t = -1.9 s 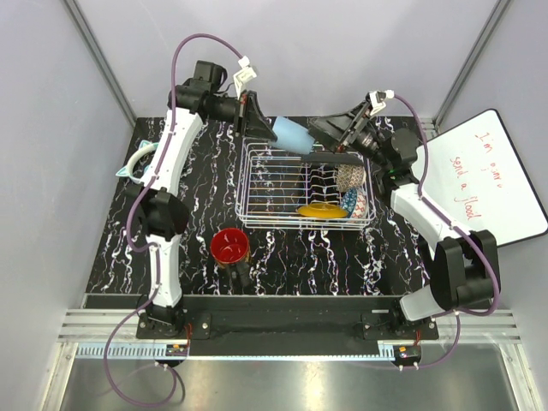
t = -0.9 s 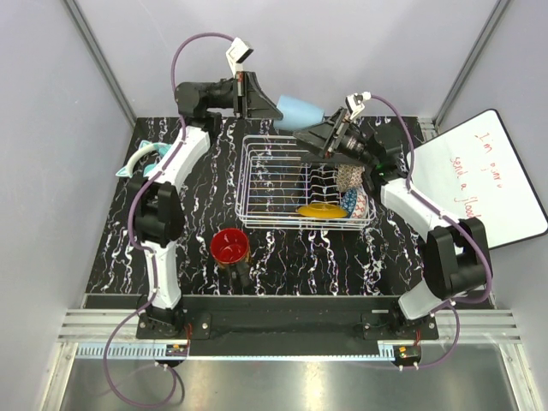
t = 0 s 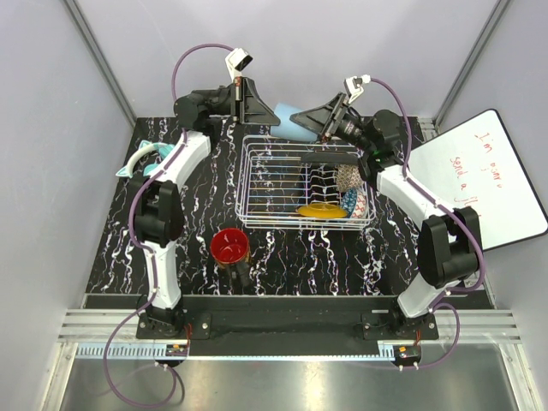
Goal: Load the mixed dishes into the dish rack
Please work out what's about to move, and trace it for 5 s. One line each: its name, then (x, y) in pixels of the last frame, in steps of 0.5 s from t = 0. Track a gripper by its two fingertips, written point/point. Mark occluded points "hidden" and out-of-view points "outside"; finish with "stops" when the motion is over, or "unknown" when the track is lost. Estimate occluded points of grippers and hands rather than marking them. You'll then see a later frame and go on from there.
light blue cup: (295, 123) (306, 128) (320, 121) (299, 102) (271, 136) (267, 155) (271, 162) (271, 167) (271, 172) stops
robot's left gripper: (280, 120)/(280, 120) (283, 113)/(277, 117) (240, 37)/(255, 54) (206, 108)/(230, 117) (206, 162)/(226, 167) (216, 178)/(234, 184) (224, 194)/(241, 202) (231, 204)/(244, 217) (233, 200)/(245, 213) stops
robot's right gripper: (291, 117)/(292, 123) (303, 122)/(306, 127) (319, 113)/(325, 116) (284, 89)/(303, 91) (254, 146)/(275, 143) (259, 148)/(279, 145) (261, 158)/(281, 155) (262, 161)/(282, 158) (263, 169)/(283, 166) (262, 169)/(281, 166) (257, 170)/(282, 167)

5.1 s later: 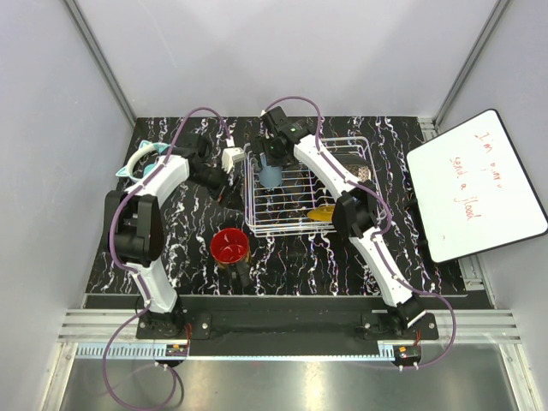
black skull mug with red interior: (231, 252) (231, 252) (231, 252) (231, 252) (230, 252) (221, 254) (234, 216) (254, 163) (274, 110) (284, 91) (285, 89)
robot's left gripper: (235, 197)/(246, 210) (227, 186)/(239, 198) (215, 211)/(223, 229) (221, 238)/(227, 257) (225, 243)/(231, 258) (225, 246)/(225, 247) (239, 160)/(239, 162) (264, 98)/(265, 98) (273, 77)/(274, 78) (281, 79)/(282, 80) (282, 77)/(283, 78)
robot's right gripper: (257, 170)/(282, 167) (259, 166)/(284, 162) (273, 148)/(303, 142) (304, 184)/(336, 181) (319, 198)/(351, 198) (310, 202)/(341, 202) (303, 195)/(333, 194) (290, 171)/(311, 163) (283, 129)/(284, 135) (279, 119)/(273, 129) (280, 112)/(272, 123)

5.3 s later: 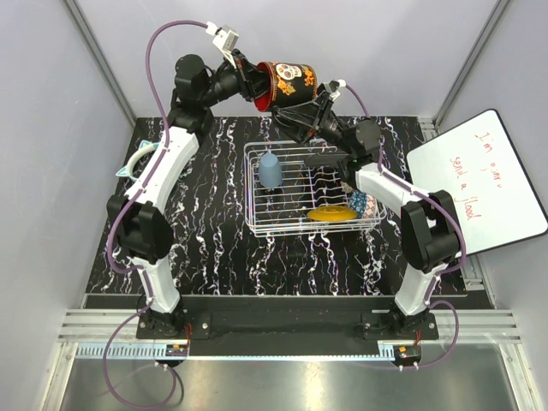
black skull mug with red interior: (286, 87) (281, 93) (277, 112) (272, 132) (276, 126) (280, 118) (280, 158) (276, 172) (272, 183) (271, 189) (268, 194)
robot's left gripper: (280, 76)/(281, 77) (274, 85)/(276, 86) (270, 119)/(280, 131) (260, 136)/(270, 159) (247, 170)/(251, 196) (230, 173)/(234, 194) (223, 171)/(232, 185) (221, 181)/(234, 190) stops
robot's right gripper: (278, 111)/(272, 120) (275, 120)/(273, 123) (274, 138)/(273, 142) (274, 157)/(274, 160) (273, 164)/(273, 167) (279, 142)/(280, 144) (286, 189)/(290, 189) (290, 197)/(294, 195) (288, 197)/(292, 194) (289, 209)/(292, 206) (283, 211)/(287, 208)

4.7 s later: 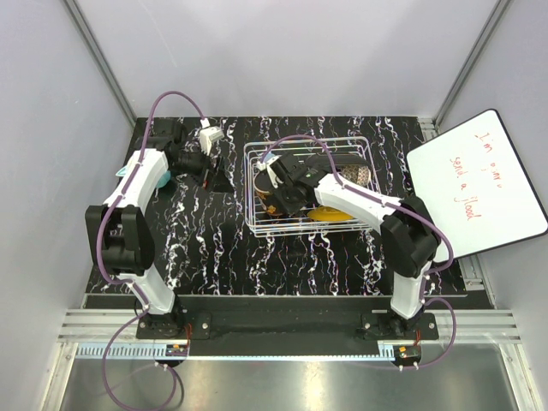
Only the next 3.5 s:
light blue cup: (270, 170) (270, 170) (269, 170) (268, 174) (269, 180) stops
black skull mug with red interior: (272, 193) (266, 195) (271, 199) (271, 202) (273, 205) stops
robot's left gripper: (222, 181)/(234, 191) (222, 181)/(234, 190) (222, 180)/(234, 190) (222, 179)/(235, 189) (223, 179)/(236, 189) (242, 193)/(252, 202) (233, 205)/(245, 217) (232, 198)/(246, 212)
robot's right gripper: (288, 210)/(291, 207) (281, 212)/(284, 209) (282, 219)/(288, 215) (281, 227)/(300, 216) (277, 206)/(302, 191) (297, 193)/(326, 180) (333, 204)/(365, 200) (339, 201)/(372, 201)

